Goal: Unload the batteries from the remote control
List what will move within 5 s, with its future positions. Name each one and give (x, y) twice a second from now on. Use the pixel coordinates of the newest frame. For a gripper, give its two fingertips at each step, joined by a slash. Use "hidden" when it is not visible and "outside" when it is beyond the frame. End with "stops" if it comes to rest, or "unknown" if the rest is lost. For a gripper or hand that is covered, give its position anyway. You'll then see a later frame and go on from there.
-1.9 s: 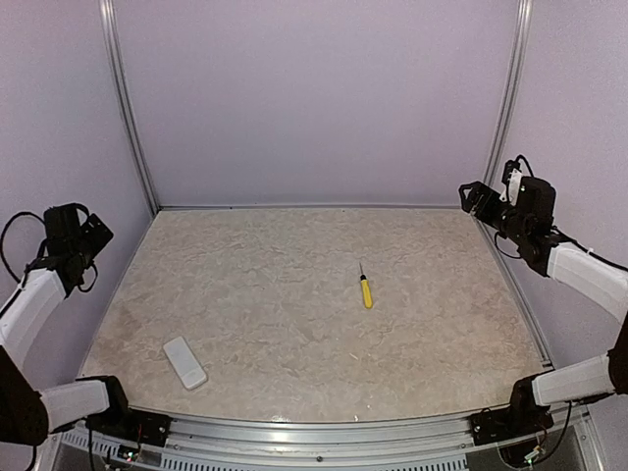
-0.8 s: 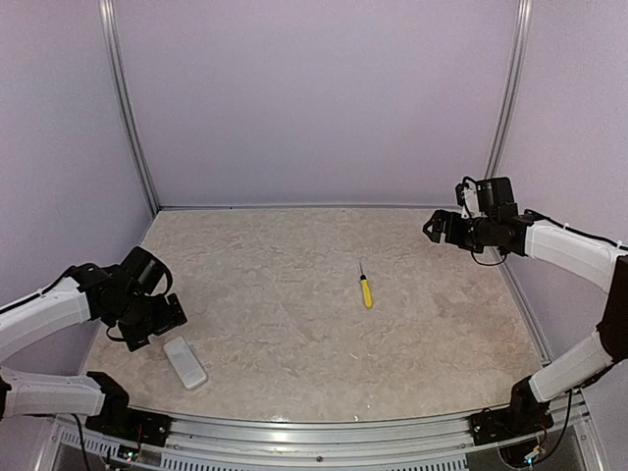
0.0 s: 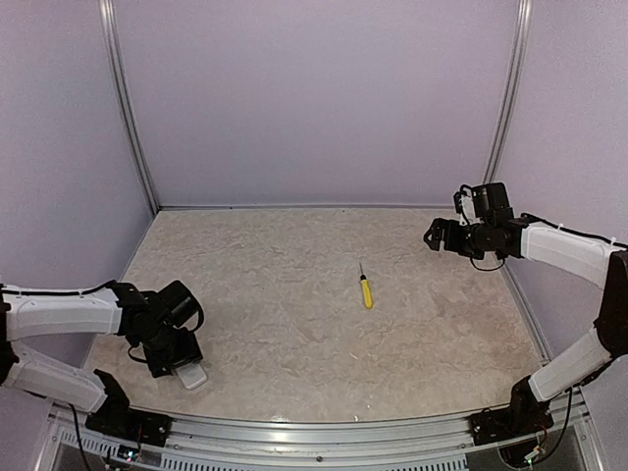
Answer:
white remote control: (185, 363) (193, 349) (232, 318) (260, 307) (272, 309) (276, 309) (276, 309) (276, 309) (276, 309) (274, 311) (279, 316)
small white battery cover: (193, 378) (200, 364) (244, 332) (273, 321) (285, 322) (287, 322) (287, 322) (287, 322) hidden hidden hidden
robot's left gripper: (172, 371)/(198, 359) (186, 353)/(205, 344) (229, 318)/(246, 305) (259, 321)/(273, 306) (267, 318)/(292, 291) (251, 289)/(279, 262) (215, 262)/(250, 249) (181, 267)/(216, 259) (174, 264)/(209, 256) (174, 263)/(209, 256) (185, 259)/(220, 261)
robot's right gripper: (425, 237)/(456, 245) (425, 240)/(457, 247) (430, 239)/(462, 243) (435, 241)/(469, 245) (439, 239)/(474, 243) (429, 242)/(464, 242) (379, 260)/(414, 246) (289, 294)/(321, 270) (274, 322)/(300, 302) (279, 327)/(295, 313) (290, 334)/(301, 318)

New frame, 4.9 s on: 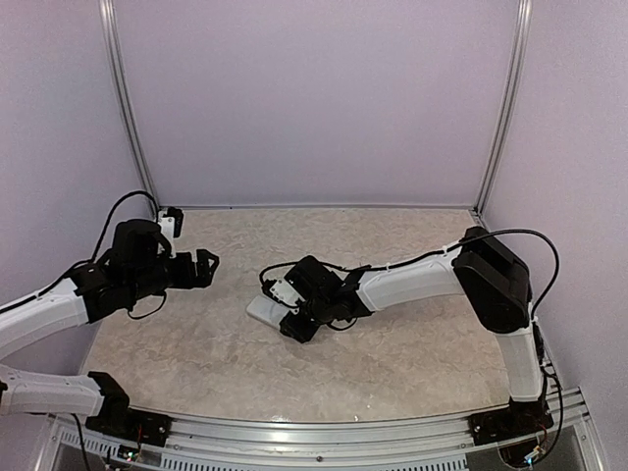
white remote control: (275, 314) (317, 332) (317, 318) (310, 319) (308, 312) (305, 308) (302, 306) (301, 305) (300, 303) (299, 292) (298, 280)
small white battery cover: hidden hidden (339, 323) (335, 324) (333, 317) (330, 312) (328, 310) (327, 309) (327, 306) (326, 294) (325, 281)
robot's left gripper: (182, 260)/(218, 260) (235, 259)/(256, 295) (266, 280)/(264, 321) (284, 279)/(279, 318) (289, 287)/(281, 326) (290, 287)/(283, 325) (292, 290)/(286, 322) (291, 292)/(286, 318) (290, 292)/(285, 316) (288, 283)/(286, 307) (278, 268)/(278, 293)
robot's right gripper: (284, 331)/(297, 315) (330, 347)/(338, 329) (332, 335)/(339, 314) (328, 337)/(332, 314) (324, 327)/(329, 303) (323, 325)/(328, 301) (322, 325)/(326, 301) (320, 324)/(325, 300) (319, 325)/(326, 297) (321, 314)/(341, 273) (338, 283)/(368, 250)

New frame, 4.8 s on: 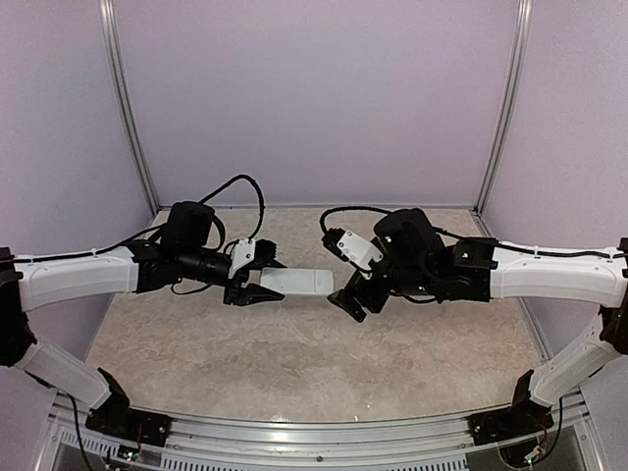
white remote control: (296, 282) (301, 276) (305, 271) (310, 265) (312, 262) (312, 262) (312, 262) (314, 261) (313, 259) (310, 259) (307, 260)
small white battery cover: (324, 283) (329, 276) (334, 270) (338, 263) (339, 260) (340, 259) (341, 258) (341, 257) (341, 254) stops
robot's left gripper: (283, 271)/(282, 295) (275, 258)/(276, 284) (286, 261)/(287, 288) (293, 256)/(296, 282) (296, 253)/(299, 278) (295, 254)/(298, 280) (295, 254)/(298, 280) (298, 254)/(301, 279) (296, 252)/(300, 277) (293, 253)/(297, 279) (290, 254)/(294, 280)
robot's right gripper: (330, 298)/(356, 260) (357, 265)/(386, 254) (347, 259)/(367, 267) (332, 257)/(342, 264) (329, 255)/(334, 260) (329, 257)/(333, 260) (329, 256)/(333, 260) (326, 257)/(331, 262) (326, 255)/(330, 259) (324, 261)/(330, 265) (326, 261)/(332, 265)

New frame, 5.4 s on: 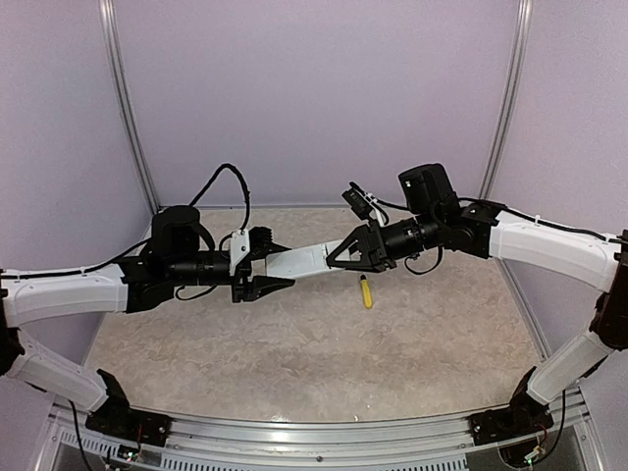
white remote control: (305, 261) (304, 264) (304, 266) (304, 265) (301, 269) (290, 275) (286, 285) (287, 299) (292, 317) (295, 326) (302, 339)
small white battery cover: (339, 253) (341, 255) (344, 255) (344, 250) (338, 263) (346, 245) hidden hidden hidden (409, 309) (409, 309)
robot's left gripper: (289, 254)/(293, 280) (287, 258)/(291, 284) (287, 257)/(291, 284) (287, 256)/(291, 283) (285, 261)/(289, 287) (276, 263)/(281, 288) (265, 273)/(271, 296) (270, 293)/(275, 316) (277, 308)/(281, 330) (281, 322)/(284, 342) (291, 333)/(293, 352)
robot's right gripper: (329, 261)/(335, 264) (332, 264)/(339, 266) (337, 265)/(341, 266) (344, 262)/(347, 263) (347, 260)/(348, 260) (345, 250)/(346, 250) (373, 244)/(374, 244) (407, 298)/(407, 298) (402, 313)/(410, 310) (378, 307)/(398, 302) (361, 297)/(380, 293)

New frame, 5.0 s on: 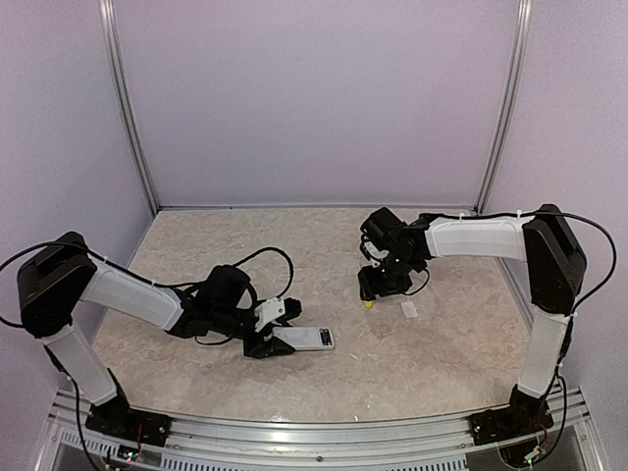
yellow-handled screwdriver: (365, 287) (365, 287) (360, 284) (355, 273) (347, 251) (345, 242) (345, 255) (329, 276) (328, 285) (327, 285) (317, 270)
robot's left gripper: (290, 330)/(293, 350) (293, 334)/(296, 353) (294, 335)/(298, 355) (291, 328)/(298, 365) (284, 299)/(296, 339) (265, 221)/(294, 247) (299, 237)/(313, 284) (324, 261)/(323, 291) (325, 276)/(324, 284) (324, 276)/(323, 284) (315, 266)/(316, 274)
robot's right gripper: (363, 297)/(383, 292) (362, 302)/(375, 299) (368, 301)/(372, 300) (367, 295)/(371, 293) (361, 274)/(365, 272) (359, 261)/(362, 259) (363, 271)/(367, 269) (344, 291)/(347, 289) (343, 298)/(346, 296) (335, 294)/(350, 286) (333, 273)/(352, 263)

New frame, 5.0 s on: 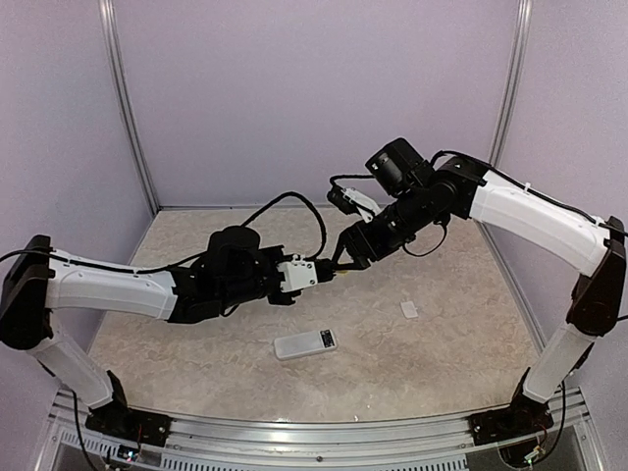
yellow-handled screwdriver: (317, 270) (309, 233) (299, 208) (319, 221) (320, 227) (322, 232) (332, 240) (343, 247) (353, 255) (357, 262) (362, 271)
robot's left gripper: (314, 262)/(316, 269) (295, 225)/(300, 231) (293, 210)/(299, 215) (311, 227)/(316, 233) (316, 231)/(321, 237) (319, 235)/(324, 242) (321, 238)/(325, 244) (295, 227)/(324, 268) (275, 288)/(293, 330) (292, 322)/(303, 356) (301, 327)/(309, 360)
robot's right gripper: (334, 265)/(353, 255) (341, 227)/(363, 222) (327, 201)/(345, 200) (318, 219)/(331, 217) (320, 227)/(329, 225) (319, 232)/(329, 230) (325, 234)/(329, 233) (343, 241)/(348, 239) (356, 249)/(360, 247) (359, 259)/(362, 256) (363, 269)/(366, 265)

